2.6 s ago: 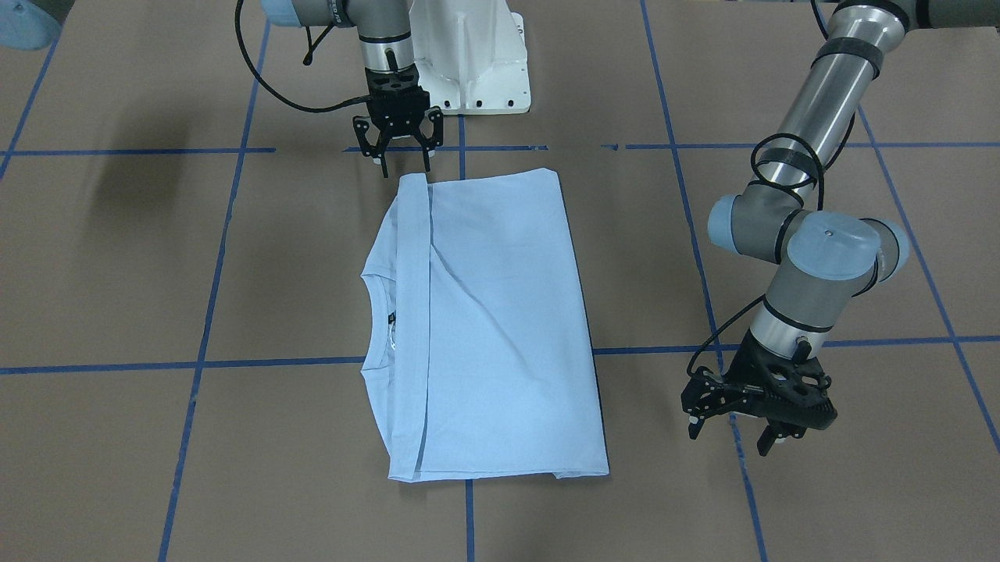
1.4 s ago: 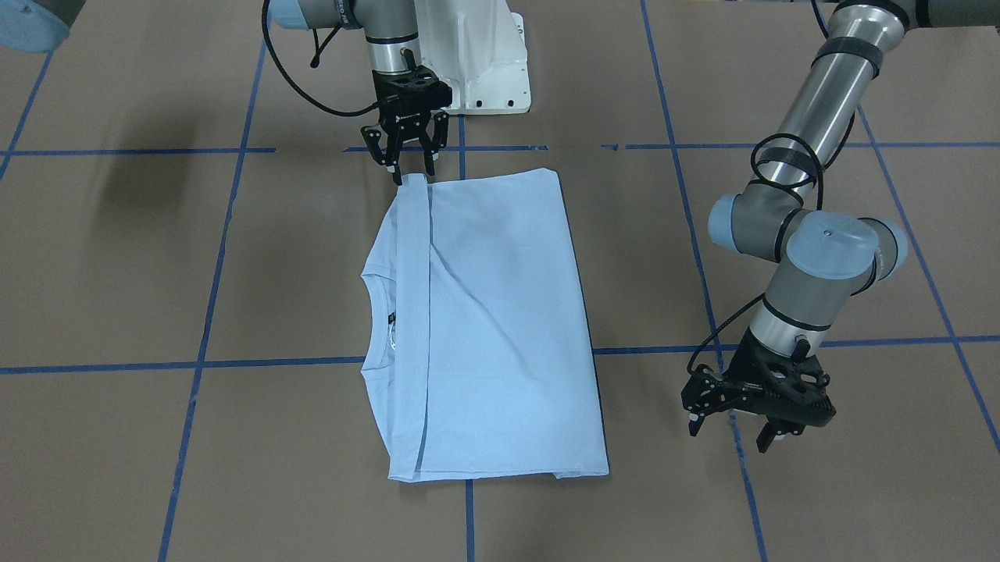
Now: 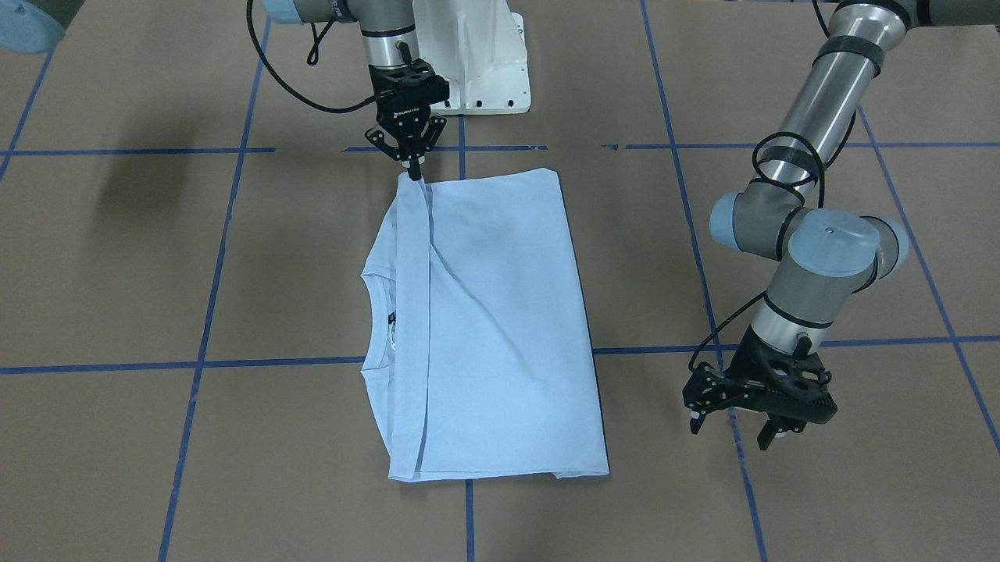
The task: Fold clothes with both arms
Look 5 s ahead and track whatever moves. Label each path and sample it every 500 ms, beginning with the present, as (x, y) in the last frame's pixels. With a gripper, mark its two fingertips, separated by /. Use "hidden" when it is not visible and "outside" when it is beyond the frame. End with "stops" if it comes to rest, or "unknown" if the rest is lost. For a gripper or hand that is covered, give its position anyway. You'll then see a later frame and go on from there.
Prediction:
light blue T-shirt: (484, 328) (476, 325) (468, 322) stops
robot's left gripper: (758, 446)/(695, 430) (758, 444)/(696, 429) (759, 438)/(697, 423) (756, 435)/(694, 419) (752, 434)/(690, 418) (751, 431)/(690, 416) (751, 431)/(690, 415) (750, 430)/(689, 414) (747, 428)/(686, 413) (746, 428)/(685, 413) (725, 406)/(667, 391)
robot's right gripper: (417, 180)/(417, 180) (353, 182)/(353, 182) (356, 172)/(340, 173) (392, 180)/(339, 187) (396, 229)/(355, 236) (391, 238)/(358, 244) (386, 240)/(370, 243) (378, 240)/(378, 240) (352, 239)/(352, 239) (351, 239)/(339, 240) (382, 243)/(329, 249)

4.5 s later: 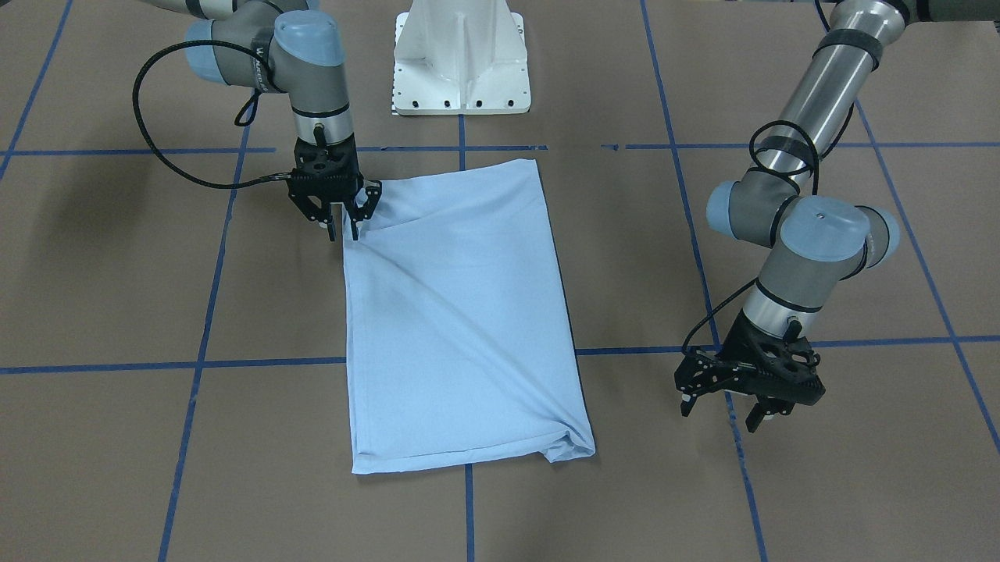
robot's left gripper: (746, 428)/(685, 413) (719, 399)/(662, 384) (622, 276)/(576, 261) (566, 197)/(528, 188) (543, 181)/(514, 176) (539, 178)/(510, 174) (531, 177)/(506, 173) (529, 177)/(507, 174) (518, 177)/(516, 176) stops
robot's right gripper: (354, 239)/(338, 240) (384, 243)/(329, 249) (381, 237)/(330, 240) (373, 235)/(325, 235) (373, 235)/(325, 235) (373, 235)/(325, 235) (374, 235)/(326, 235) (375, 235)/(327, 235) (388, 222)/(349, 214) (402, 197)/(373, 184) (401, 197)/(373, 183)

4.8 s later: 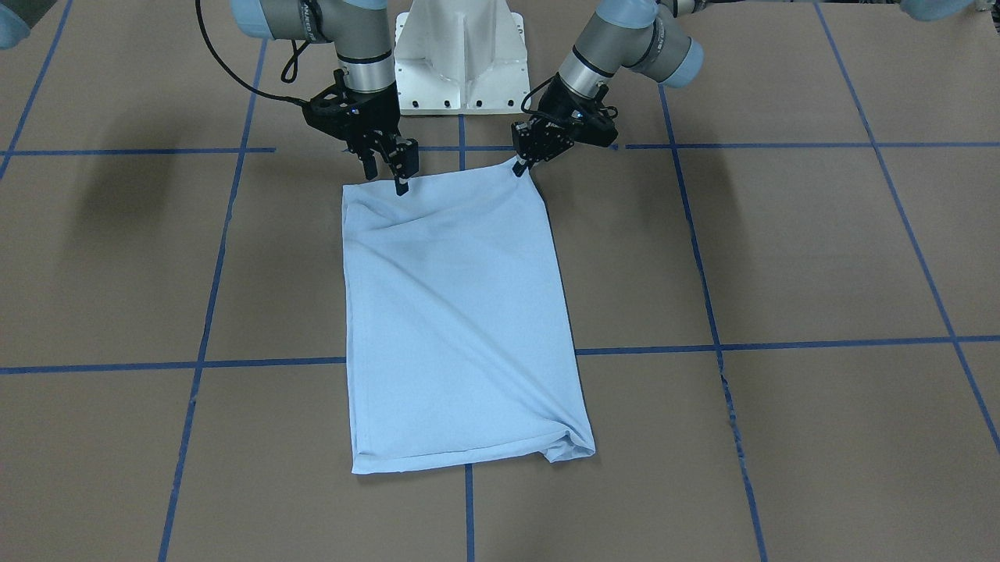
light blue T-shirt: (461, 320) (461, 320) (461, 320) (461, 320) (461, 320) (461, 319) (460, 281) (460, 249) (463, 253) (466, 257) (467, 264)
robot's left gripper: (517, 176)/(515, 176) (517, 176)/(515, 175) (518, 176)/(516, 175) (519, 175)/(517, 175) (519, 175)/(518, 175) (519, 175)/(518, 174) (522, 137)/(520, 136) (533, 55)/(531, 54) (522, 104)/(520, 103) (546, 180)/(544, 180) (558, 230)/(555, 229)
robot's right gripper: (402, 195)/(374, 181) (399, 200)/(372, 185) (400, 200)/(374, 185) (403, 202)/(380, 189) (406, 202)/(385, 190) (399, 197)/(398, 196) (402, 163)/(400, 162) (382, 94)/(380, 93) (391, 133)/(389, 132) (403, 214)/(402, 213) (410, 235)/(408, 235)

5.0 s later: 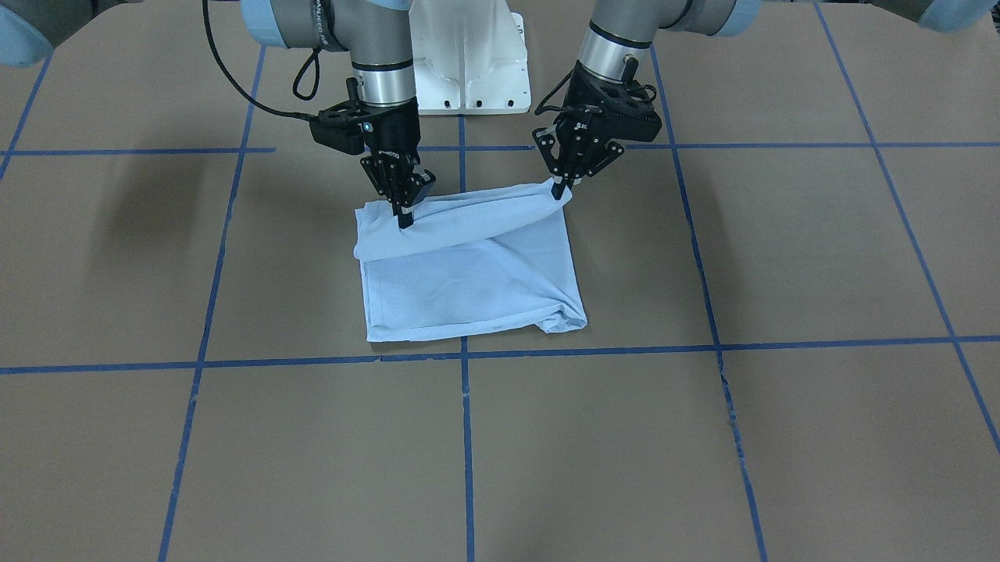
robot's left gripper: (559, 226)/(556, 225) (558, 268)/(555, 268) (559, 274)/(557, 274) (559, 274)/(557, 274) (561, 275)/(558, 275) (576, 275)/(549, 274) (591, 271)/(536, 265) stops
robot's right gripper: (410, 234)/(408, 233) (410, 256)/(408, 255) (416, 275)/(414, 274) (418, 291)/(416, 290) (414, 296)/(412, 295) (425, 300)/(393, 290) (449, 269)/(395, 262) (450, 270)/(396, 269) (441, 294)/(387, 291) (406, 346)/(348, 341) (404, 389)/(338, 389)

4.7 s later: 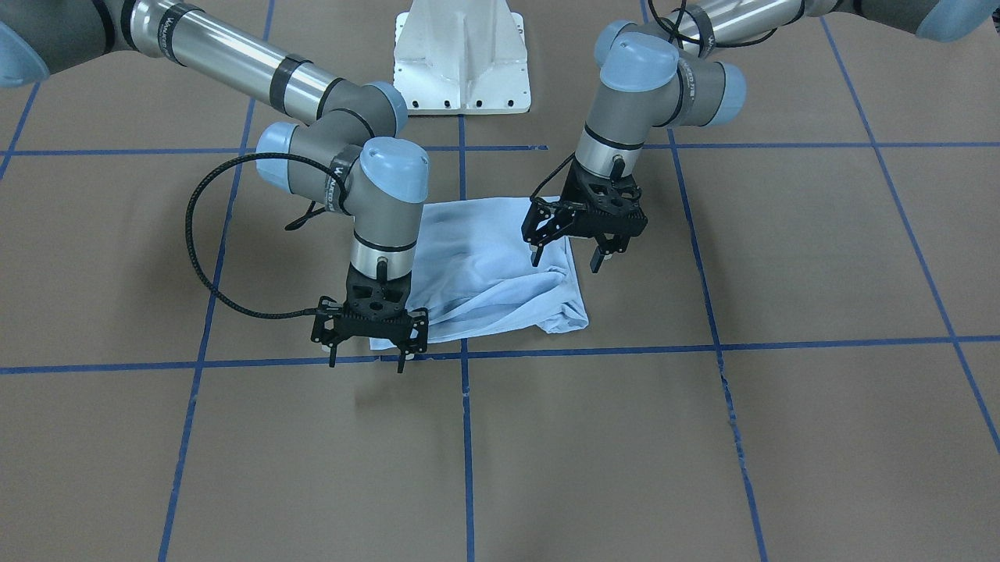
robot's left gripper: (590, 271)/(536, 265) (588, 269)/(534, 263) (587, 269)/(533, 262) (588, 269)/(534, 263) (588, 270)/(534, 263) (587, 271)/(533, 264) (586, 272)/(532, 265) (585, 271)/(532, 264) (583, 273)/(530, 267) (582, 279)/(531, 275) (591, 301)/(540, 300)
robot's right gripper: (399, 368)/(337, 363) (404, 385)/(339, 388) (415, 343)/(356, 343) (410, 331)/(365, 329) (416, 320)/(377, 320) (398, 320)/(365, 322) (391, 322)/(367, 325) (357, 357)/(334, 360) (360, 370)/(334, 375) (368, 366)/(333, 372) (381, 360)/(317, 369)

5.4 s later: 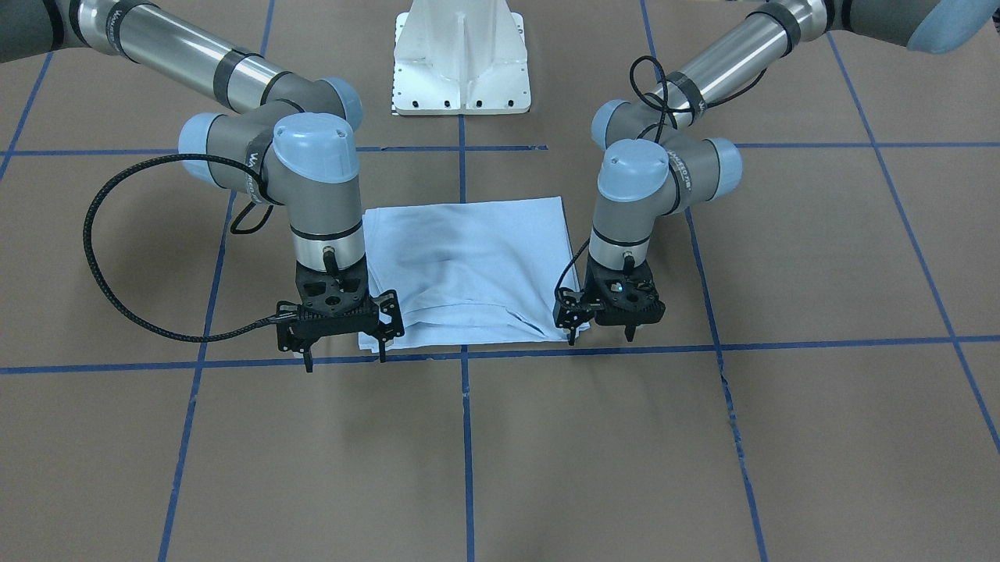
light blue T-shirt: (466, 273) (466, 273) (466, 273) (466, 273) (466, 273) (463, 276) (458, 281) (454, 287) stops
robot's left gripper: (625, 339)/(572, 342) (647, 364)/(590, 360) (646, 360)/(589, 352) (646, 358)/(589, 350) (646, 358)/(589, 349) (646, 357)/(589, 348) (645, 356)/(588, 347) (645, 355)/(588, 347) (645, 352)/(587, 342) (660, 324)/(602, 311) (783, 293)/(716, 273)
robot's right gripper: (380, 360)/(314, 369) (398, 346)/(333, 351) (433, 309)/(383, 302) (425, 312)/(396, 307) (417, 323)/(393, 317) (405, 324)/(401, 323) (405, 328)/(403, 328) (381, 343)/(380, 342) (393, 349)/(370, 345) (378, 342)/(311, 339) (201, 312)/(114, 320)

